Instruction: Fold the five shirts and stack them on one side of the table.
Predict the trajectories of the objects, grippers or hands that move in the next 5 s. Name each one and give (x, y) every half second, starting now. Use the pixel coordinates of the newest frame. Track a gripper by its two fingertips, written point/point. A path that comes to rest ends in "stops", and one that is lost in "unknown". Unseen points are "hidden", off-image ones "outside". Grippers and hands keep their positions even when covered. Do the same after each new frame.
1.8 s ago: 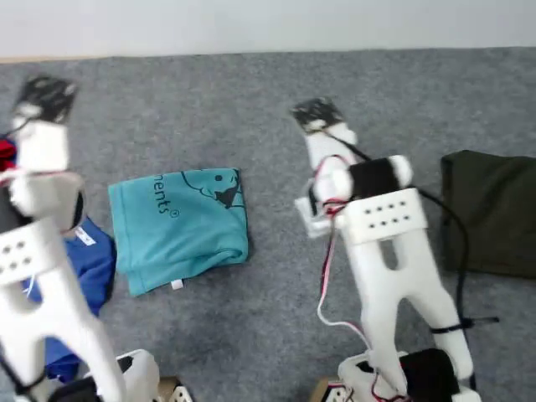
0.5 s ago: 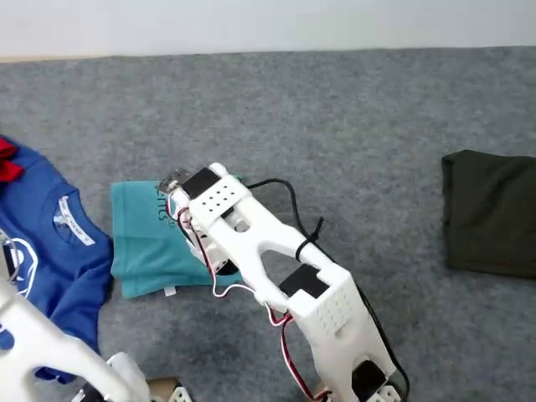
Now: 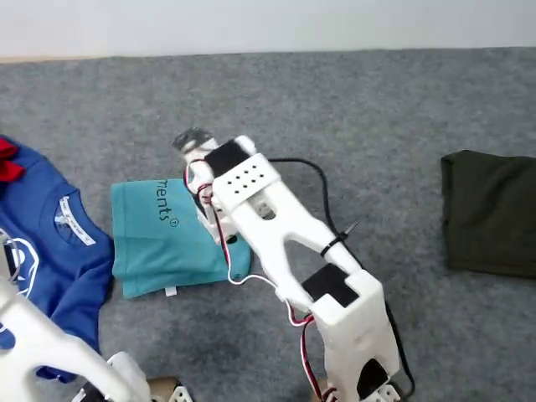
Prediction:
folded teal shirt: (180, 234) (180, 234) (180, 234) (195, 233) (225, 225) (244, 209) (255, 200) stops
right gripper: (236, 209)/(215, 222) (243, 217)/(219, 230) (234, 224)/(219, 233) (251, 212)/(245, 218) (284, 186)/(280, 193) (294, 167)/(292, 175) (303, 152)/(298, 161) (312, 143)/(296, 156) (324, 153)/(300, 158) (313, 168)/(286, 170) (294, 180)/(270, 182)

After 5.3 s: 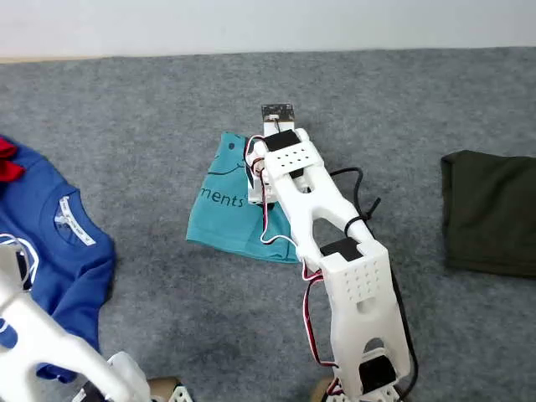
folded teal shirt: (254, 199) (254, 202) (258, 198) (311, 193) (367, 189) (413, 192) (461, 203) (491, 208) (500, 212) stops
right gripper: (286, 183)/(265, 184) (282, 184)/(275, 185) (296, 178)/(288, 179) (345, 162)/(338, 163) (401, 158)/(394, 157) (452, 163)/(445, 162) (507, 177)/(500, 175) outside outside (534, 185)/(521, 180) (532, 173)/(514, 167)

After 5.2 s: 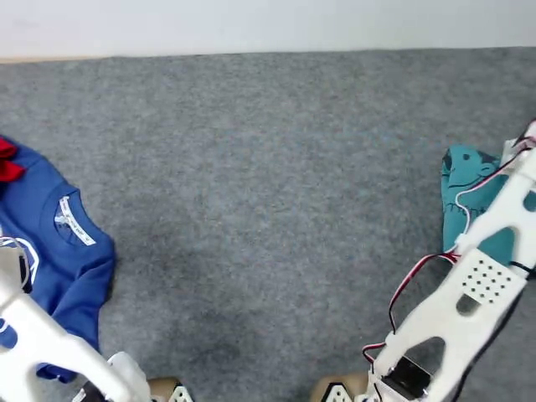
left gripper: (3, 285)/(13, 286) (3, 285)/(13, 286) outside outside (32, 266)/(41, 268) (43, 261)/(52, 263) (52, 265)/(64, 269) (55, 281)/(73, 288) (59, 307)/(84, 315) (56, 318)/(86, 330) (57, 325)/(88, 339)
right gripper: (530, 167)/(510, 161) (510, 160)/(490, 155) (507, 143)/(489, 138) (479, 195)/(464, 191) (446, 251)/(434, 248) (423, 277)/(412, 275) (412, 289)/(403, 288) (405, 298)/(396, 298) (399, 311)/(390, 312) (394, 318)/(385, 320) (394, 317)/(385, 319)

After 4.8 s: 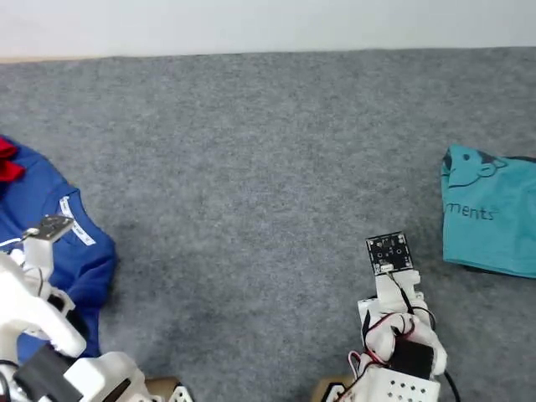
blue sweatshirt: (40, 257) (40, 257) (40, 257) (40, 256) (39, 254) (41, 248) (44, 240) (48, 232) (53, 228) (178, 205) (187, 196)
left gripper: (52, 321)/(82, 334) (65, 332)/(98, 345) (70, 335)/(92, 344) (66, 329)/(78, 335) (49, 309)/(56, 312) (51, 279)/(58, 282) (78, 240)/(85, 242) (105, 200)/(112, 202) (121, 173)/(128, 175) (224, 81)/(240, 86) (107, 69)/(119, 74)

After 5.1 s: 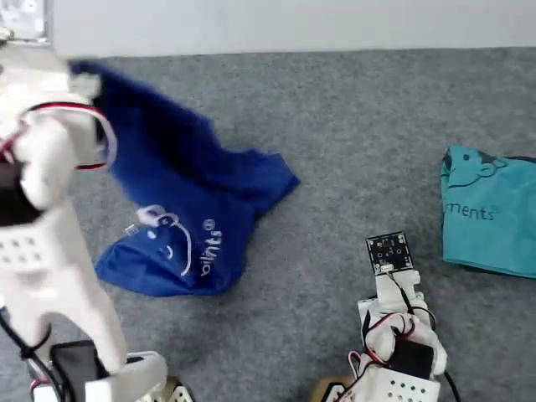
blue sweatshirt: (183, 194) (172, 223) stops
left gripper: (72, 70)/(83, 75) (30, 221)/(36, 224) (38, 230)/(44, 232) (40, 233)/(47, 235) (41, 234)/(48, 236) (41, 234)/(48, 236) (41, 234)/(48, 236) (41, 234)/(48, 236) (41, 234)/(48, 236) (40, 234)/(46, 236) (34, 232)/(41, 234)
right gripper: (394, 317)/(385, 319) (394, 317)/(385, 319) (394, 317)/(385, 319) (388, 290)/(379, 292) (360, 253)/(350, 257) (302, 211)/(292, 219) (245, 169)/(234, 182) (218, 179)/(204, 198) (220, 193)/(209, 208) (212, 190)/(207, 196) (205, 182)/(199, 189)

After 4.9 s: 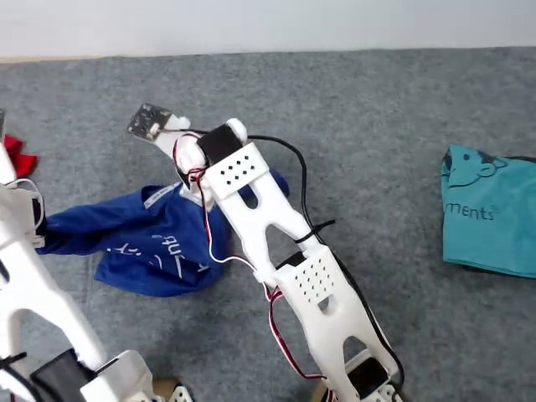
left gripper: (34, 232)/(41, 234) (34, 232)/(41, 234) (34, 232)/(41, 234) (34, 232)/(41, 234) (34, 232)/(41, 234) (34, 233)/(41, 234) (34, 233)/(41, 234) (34, 233)/(41, 234) (41, 241)/(48, 243) (45, 246)/(52, 248) (38, 233)/(45, 235)
right gripper: (204, 182)/(199, 188) (209, 182)/(200, 193) (208, 183)/(201, 192) (204, 173)/(199, 180) (203, 178)/(197, 187) (206, 177)/(200, 185) (226, 152)/(218, 162) (211, 166)/(200, 181) (195, 191)/(184, 207) (197, 195)/(190, 205) (209, 168)/(204, 175)

